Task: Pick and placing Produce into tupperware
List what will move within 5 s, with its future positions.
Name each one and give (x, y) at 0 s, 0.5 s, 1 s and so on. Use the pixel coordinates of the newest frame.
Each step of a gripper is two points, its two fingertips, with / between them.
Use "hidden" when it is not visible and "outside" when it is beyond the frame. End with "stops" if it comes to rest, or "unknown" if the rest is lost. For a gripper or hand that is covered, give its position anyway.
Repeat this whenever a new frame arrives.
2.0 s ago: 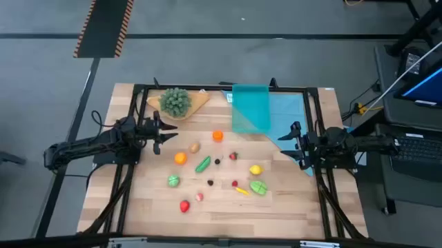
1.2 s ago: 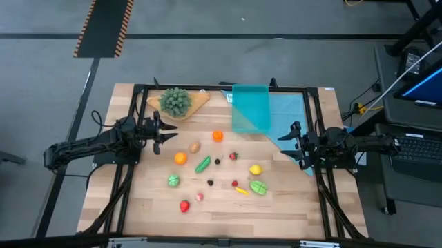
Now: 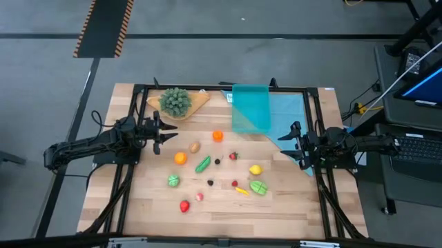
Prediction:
robot's left gripper: (178, 129)/(178, 134) (178, 129)/(178, 134) (178, 129)/(178, 134) (178, 129)/(178, 134) (178, 129)/(178, 134) (178, 136)/(177, 141) (177, 133)/(176, 138) (176, 131)/(174, 137) (183, 134)/(182, 140) (187, 147)/(186, 152) (188, 149)/(187, 153)
robot's right gripper: (281, 152)/(278, 140) (281, 152)/(278, 140) (281, 152)/(278, 140) (281, 152)/(278, 140) (281, 151)/(278, 140) (280, 153)/(277, 141) (282, 150)/(280, 138) (281, 146)/(279, 134) (271, 151)/(269, 139) (257, 159)/(255, 148) (256, 161)/(254, 149)

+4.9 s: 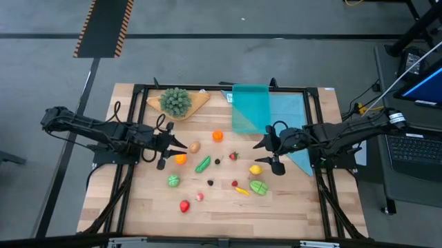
robot's right gripper: (255, 161)/(254, 149) (256, 161)/(254, 149) (257, 161)/(255, 150) (256, 161)/(253, 149) (256, 164)/(253, 146) (258, 173)/(256, 157) (257, 174)/(257, 158) (256, 175)/(256, 159) (251, 177)/(251, 161) (252, 176)/(253, 160) (254, 176)/(256, 160)

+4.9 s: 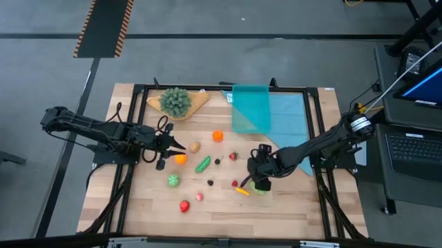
robot's right gripper: (254, 176)/(256, 160) (256, 178)/(257, 162) (256, 178)/(257, 162) (256, 177)/(257, 164) (254, 176)/(255, 166) (254, 176)/(255, 166) (255, 175)/(256, 166) (254, 176)/(255, 167) (252, 173)/(253, 164) (249, 157)/(250, 148) (253, 143)/(256, 135)

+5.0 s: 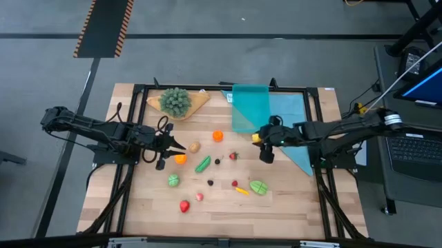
yellow lemon: (257, 138) (257, 135) (256, 134) (256, 131) (258, 116) (259, 108) (257, 103) (253, 101) (250, 102) (247, 104) (244, 106)
robot's left gripper: (186, 150)/(185, 153) (188, 146)/(188, 149) (191, 140)/(190, 144) (191, 136)/(190, 139) stops
robot's right gripper: (253, 143)/(256, 135) (252, 140)/(254, 131) (251, 139)/(253, 129) (251, 135)/(254, 125) (253, 120)/(257, 112) (253, 111)/(258, 104) (253, 106)/(256, 99) (250, 106)/(251, 98) (249, 107)/(250, 99) (246, 109)/(247, 102) (241, 113)/(242, 106)

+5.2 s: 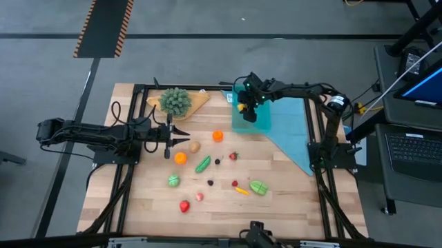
robot's left gripper: (190, 136)/(190, 139) (190, 136)/(190, 139) (190, 136)/(190, 139) (190, 136)/(190, 139) (190, 136)/(190, 139) (190, 136)/(190, 139) (191, 135)/(190, 139) (191, 135)/(190, 139) (191, 137)/(190, 140) (189, 146)/(188, 150) (184, 155)/(184, 159)
robot's right gripper: (240, 113)/(241, 106) (238, 113)/(239, 106) (238, 113)/(239, 106) (239, 112)/(240, 104) (240, 105)/(242, 97) (249, 108)/(250, 100) (259, 114)/(261, 104) (263, 124)/(264, 114) (260, 131)/(261, 121) (259, 136)/(259, 126) (258, 137)/(259, 127)

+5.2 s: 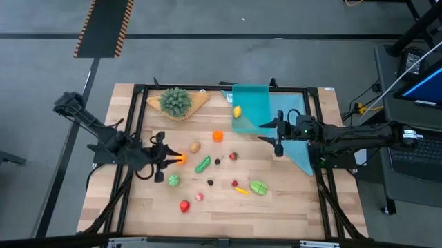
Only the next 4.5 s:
robot's left gripper: (182, 156)/(182, 160) (183, 164)/(183, 168) (184, 164)/(184, 168) (182, 157)/(183, 170) (182, 157)/(183, 170) (183, 153)/(185, 166) (181, 149)/(183, 161) (180, 150)/(183, 160) (180, 152)/(183, 163) (181, 154)/(184, 164)

